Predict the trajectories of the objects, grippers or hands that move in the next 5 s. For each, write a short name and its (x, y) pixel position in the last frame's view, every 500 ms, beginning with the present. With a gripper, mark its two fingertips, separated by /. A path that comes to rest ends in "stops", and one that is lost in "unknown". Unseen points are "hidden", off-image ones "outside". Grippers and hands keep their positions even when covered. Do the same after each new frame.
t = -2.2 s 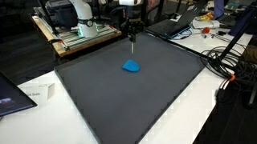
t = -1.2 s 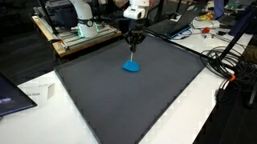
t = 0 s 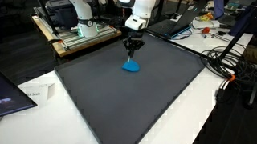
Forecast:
blue silicone spatula head: (131, 66) (131, 66) (131, 66) (129, 65) (125, 64) (125, 62) (125, 57) (126, 55) (124, 56) (121, 60) (121, 60)
thin white stick with green tip: (130, 56) (130, 57) (129, 57) (128, 57) (125, 55) (125, 52) (128, 46) (130, 42) (131, 40) (132, 38) (127, 38)
gripper: (129, 55)/(131, 55) (129, 56)/(131, 56) (129, 57)/(130, 57) (127, 56)/(129, 56) (123, 55)/(125, 55) (124, 53)/(126, 53) (127, 44)/(129, 45) (130, 39)/(131, 39) (132, 35)/(134, 36) (133, 34)/(135, 34) (127, 34)/(129, 34)

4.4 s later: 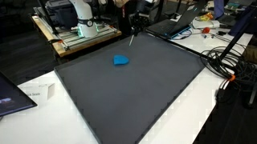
thin white stick with green tip: (133, 38) (128, 38) (124, 41) (119, 46) (118, 49) (117, 51) (116, 52) (113, 55) (111, 58) (110, 59) (108, 60)
gripper: (133, 34)/(135, 34) (129, 34)/(131, 34) (121, 36)/(123, 36) (116, 43)/(118, 42) (115, 48)/(117, 47) (115, 49)/(117, 48) (114, 50)/(116, 49) (110, 53)/(112, 52) (108, 57)/(110, 56) (108, 59)/(109, 58) (105, 57)/(107, 56)

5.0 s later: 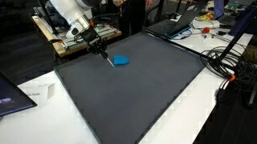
thin white stick with green tip: (108, 60) (107, 55) (108, 51) (111, 48) (113, 44) (113, 43) (113, 43) (115, 42) (117, 39) (117, 35) (115, 39)
gripper: (105, 57)/(107, 56) (105, 53)/(106, 52) (105, 48)/(107, 47) (109, 44)/(110, 44) (112, 40)/(114, 39) (112, 40)/(113, 40) (112, 40)/(114, 40) (114, 39)/(116, 39) (117, 35)/(119, 35) (118, 31)/(120, 31) (116, 35)/(118, 36)

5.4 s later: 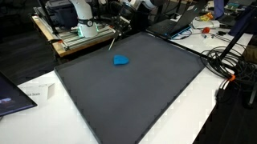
thin white stick with green tip: (113, 42) (111, 43) (109, 46) (110, 49) (109, 53) (108, 56) (108, 56) (108, 55) (109, 50) (114, 42) (117, 33)
gripper: (114, 38)/(116, 39) (112, 40)/(114, 41) (109, 43)/(111, 44) (110, 46)/(111, 46) (109, 49)/(111, 50) (108, 53)/(109, 54) (108, 54)/(109, 55) (106, 54)/(107, 55) (109, 48)/(110, 49) (113, 38)/(114, 39) (116, 29)/(118, 29)

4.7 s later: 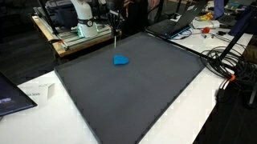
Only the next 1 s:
thin white stick with green tip: (115, 39) (118, 30) (118, 22)
gripper: (115, 35)/(116, 36) (117, 26)/(118, 26) (117, 19)/(119, 19)

